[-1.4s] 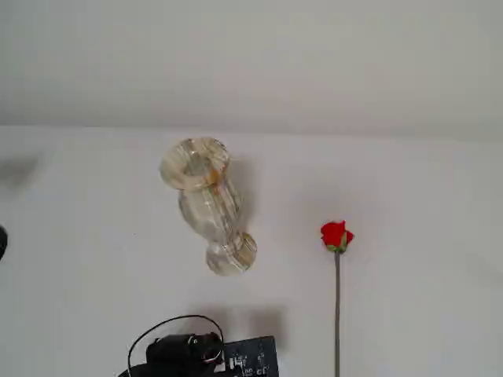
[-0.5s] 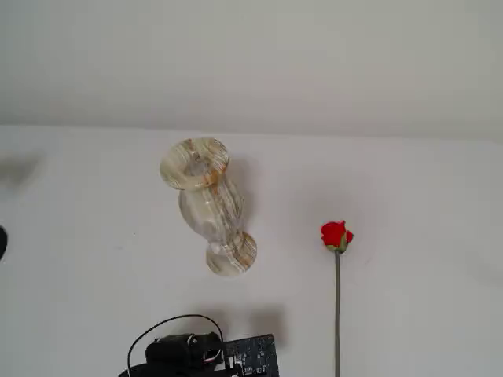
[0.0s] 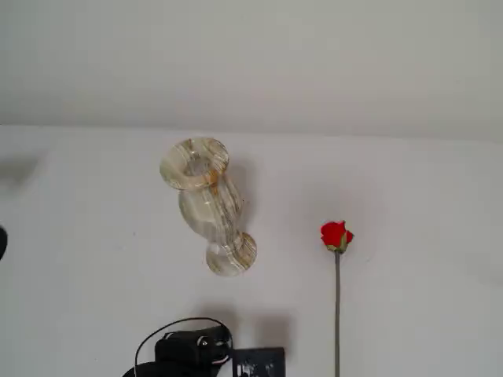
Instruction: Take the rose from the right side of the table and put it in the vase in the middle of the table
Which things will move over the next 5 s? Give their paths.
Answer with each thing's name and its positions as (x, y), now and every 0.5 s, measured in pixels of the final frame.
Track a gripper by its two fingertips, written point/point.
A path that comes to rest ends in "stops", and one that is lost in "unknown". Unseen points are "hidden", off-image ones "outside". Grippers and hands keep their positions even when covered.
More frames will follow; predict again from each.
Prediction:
red rose with stem: (337, 292) (337, 292) (337, 292) (337, 292) (331, 297) (337, 293) (337, 249) (309, 103) (145, 57) (108, 79) (103, 101)
black robot gripper: (221, 330)/(228, 331) (254, 305)/(273, 296) (287, 281)/(319, 262) (321, 256)/(365, 228) (311, 262)/(346, 241) (305, 266)/(319, 259) (296, 222)/(305, 218) (256, 66)/(266, 56) (78, 31)/(86, 19) (55, 55)/(63, 43) (56, 77)/(65, 65)

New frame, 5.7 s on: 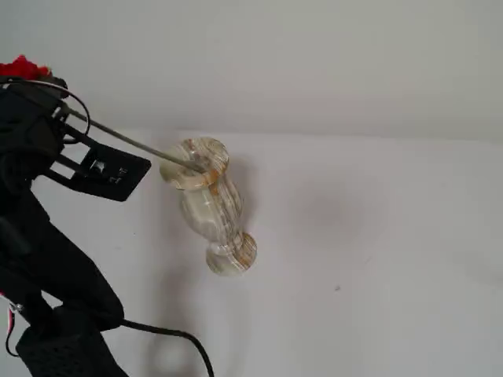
red rose with stem: (99, 119) (105, 126) (169, 114) (227, 110) (211, 146) stops
black robot gripper: (53, 95)/(62, 83) (78, 113)/(95, 96) (151, 118)/(175, 100) (207, 115)/(234, 91) (156, 101)/(178, 65) (159, 142)/(174, 128) (163, 229)/(174, 221) (166, 316)/(174, 314) (191, 339)/(197, 339) (196, 343)/(202, 344) (196, 343)/(202, 344)

